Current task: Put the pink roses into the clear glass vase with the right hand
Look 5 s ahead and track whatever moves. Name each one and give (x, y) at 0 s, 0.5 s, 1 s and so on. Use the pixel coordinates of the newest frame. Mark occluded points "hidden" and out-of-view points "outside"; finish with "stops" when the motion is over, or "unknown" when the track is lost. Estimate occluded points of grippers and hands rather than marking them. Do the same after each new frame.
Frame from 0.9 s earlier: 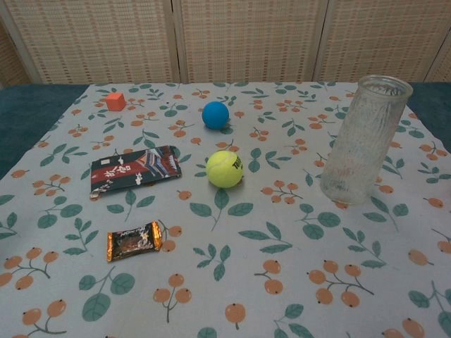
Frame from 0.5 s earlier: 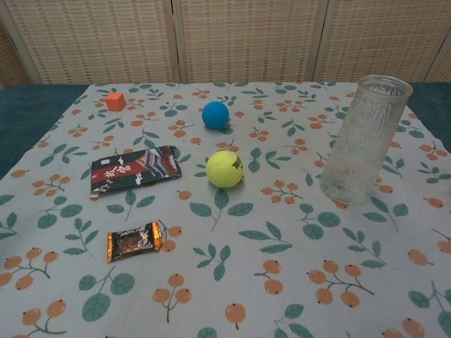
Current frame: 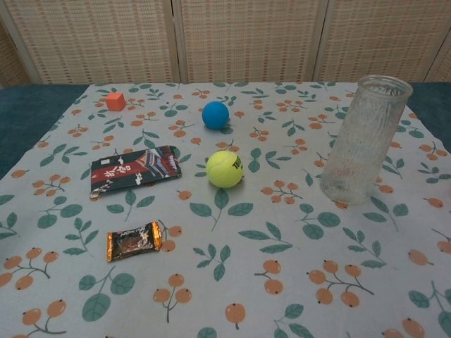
pink rose bouquet: hidden hidden hidden hidden hidden hidden (427, 23) (420, 23) (412, 23) (405, 29) (402, 39)

